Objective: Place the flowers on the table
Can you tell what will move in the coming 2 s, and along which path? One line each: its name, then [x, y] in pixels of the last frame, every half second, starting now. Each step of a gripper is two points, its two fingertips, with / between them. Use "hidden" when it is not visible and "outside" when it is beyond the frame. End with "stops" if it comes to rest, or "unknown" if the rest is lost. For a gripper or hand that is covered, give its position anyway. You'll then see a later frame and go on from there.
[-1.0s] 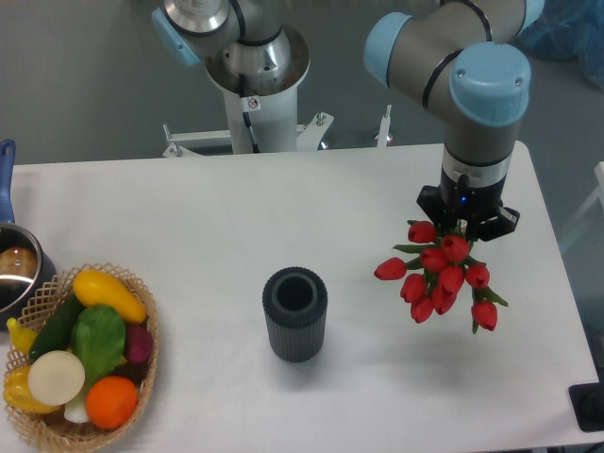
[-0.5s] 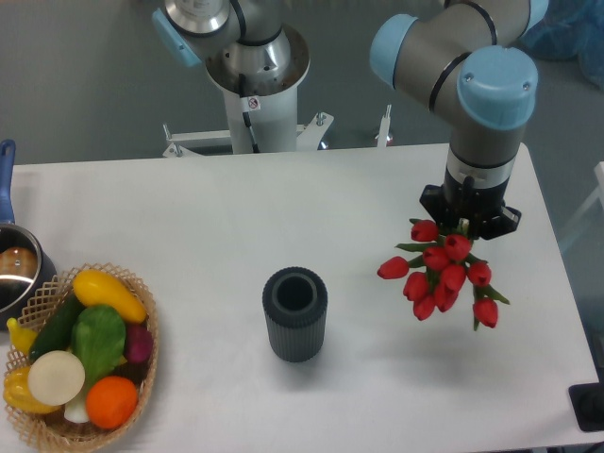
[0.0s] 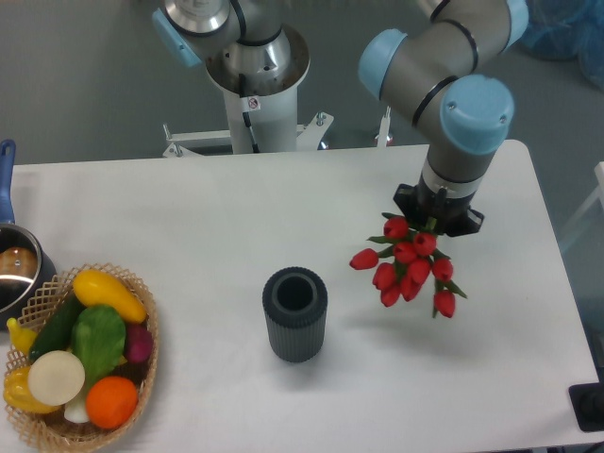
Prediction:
bouquet of red tulips: [411, 261] [386, 261] [370, 280] stops
gripper: [434, 234]/[431, 233] [409, 232]/[399, 227] [409, 272]/[386, 261] [431, 264]/[402, 251] [471, 249]/[417, 232]

